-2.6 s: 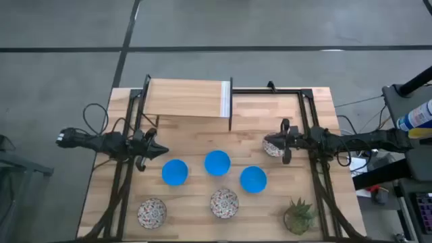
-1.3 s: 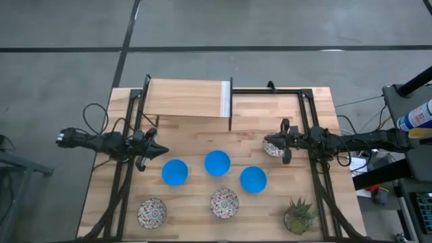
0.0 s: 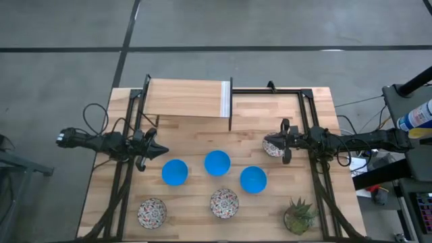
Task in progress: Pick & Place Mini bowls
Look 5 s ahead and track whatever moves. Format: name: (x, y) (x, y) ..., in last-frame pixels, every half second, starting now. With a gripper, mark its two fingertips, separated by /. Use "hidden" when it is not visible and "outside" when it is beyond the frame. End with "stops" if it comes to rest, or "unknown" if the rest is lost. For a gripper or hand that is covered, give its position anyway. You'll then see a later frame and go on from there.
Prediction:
patterned mini bowl: (275, 144) (275, 144) (275, 144) (275, 144) (275, 144) hidden hidden hidden (265, 136) (245, 127) (224, 113)
robot's right gripper: (264, 138)/(264, 138) (265, 130)/(265, 130) (262, 136)/(262, 136) (271, 154)/(272, 151) (268, 164)/(269, 157) (269, 162)/(272, 155) (270, 156)/(271, 152) (271, 154)/(271, 153) (260, 148)/(260, 148) (241, 139)/(241, 139) (222, 129)/(222, 128)

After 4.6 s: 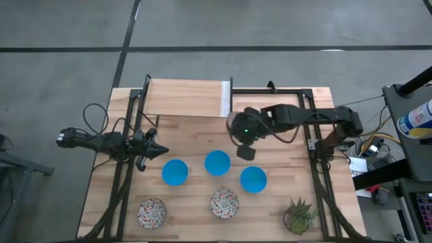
patterned mini bowl: (240, 124) (219, 110) (215, 97) (215, 95) (214, 96) hidden hidden hidden (213, 97) stops
robot's right gripper: (235, 138)/(235, 138) (217, 126)/(217, 126) (213, 111)/(213, 111) (215, 107)/(215, 106) (215, 108)/(215, 108) (215, 111)/(215, 107) (213, 113)/(213, 107) (211, 118)/(212, 113) (212, 139)/(212, 134) (228, 173)/(228, 170) (227, 182)/(226, 176)

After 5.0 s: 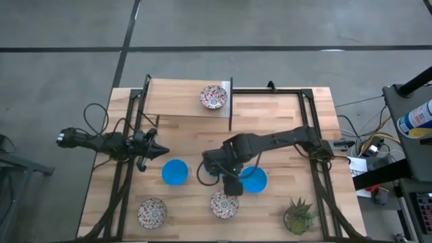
patterned mini bowl: (224, 203) (224, 203) (224, 203) (224, 203) (223, 202) (223, 202) (222, 202) (219, 202) (217, 202) (213, 180) (210, 153)
robot's right gripper: (227, 182)/(226, 176) (230, 194)/(230, 186) (223, 197)/(224, 191) (228, 195)/(229, 190) (220, 193)/(222, 188) (224, 190)/(226, 185) (225, 193)/(226, 189) (226, 192)/(226, 192) (223, 192)/(223, 192) (217, 182)/(217, 182) (213, 158)/(213, 158)

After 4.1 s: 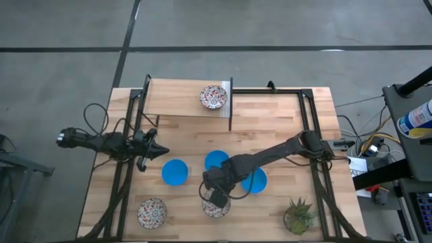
patterned mini bowl: (216, 202) (213, 175) (210, 147) (207, 119) (209, 110) (211, 100) (212, 93) (213, 93) (213, 95) stops
robot's right gripper: (222, 191)/(222, 191) (216, 179)/(216, 179) (214, 151)/(214, 151) (220, 115)/(220, 115) (226, 88)/(226, 88) (223, 91)/(223, 91) (224, 90)/(224, 90) (225, 90)/(225, 90) (224, 94)/(224, 94) stops

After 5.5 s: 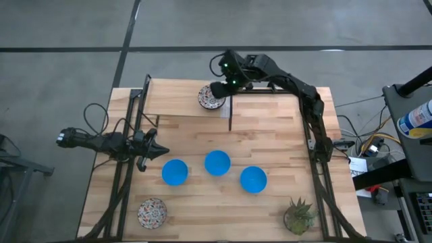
blue mini bowl: (253, 180) (253, 180) (253, 180) (253, 180) (253, 180) (253, 180) (251, 179) (242, 175) (232, 172) (219, 173) (205, 173)
robot's left gripper: (168, 152)/(168, 152) (168, 152)/(168, 152) (168, 152)/(168, 152) (167, 150)/(167, 150) (166, 148)/(166, 148) (164, 141)/(164, 141) (169, 142)/(169, 142) (170, 142)/(170, 142) (178, 154)/(178, 154) (183, 160)/(185, 161) (191, 161)/(193, 163)
robot's right gripper: (219, 97)/(223, 96) (219, 131)/(223, 128) (231, 175)/(233, 172) (250, 194)/(252, 191) (261, 192)/(263, 190) (266, 182)/(269, 181) (265, 179)/(268, 178) (262, 178)/(262, 178) (246, 168)/(246, 168) (230, 166)/(230, 166) (216, 165)/(216, 165)

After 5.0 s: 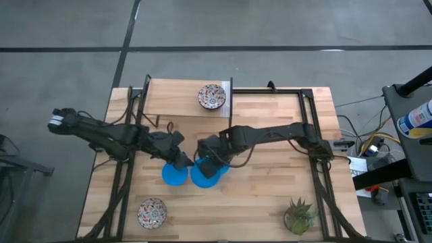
blue mini bowl: (205, 173) (201, 173) (193, 171) (185, 150) (178, 126) (175, 112) (173, 99) (173, 96) stops
robot's left gripper: (191, 161)/(193, 163) (188, 164)/(190, 166) (186, 164)/(186, 164) (177, 148)/(177, 148) (168, 119)/(168, 119) (164, 98)/(164, 98) (162, 94)/(162, 94) (161, 93)/(164, 93) (157, 92)/(162, 91) (154, 97)/(158, 97) (151, 103)/(153, 105)
robot's right gripper: (216, 165)/(216, 165) (213, 164)/(213, 164) (203, 162)/(205, 161) (197, 154)/(204, 149) (198, 149)/(204, 143) (203, 157)/(207, 151) (206, 156)/(210, 150) (208, 156)/(211, 150) (215, 156)/(218, 150) (224, 161)/(227, 156) (227, 169)/(231, 166)

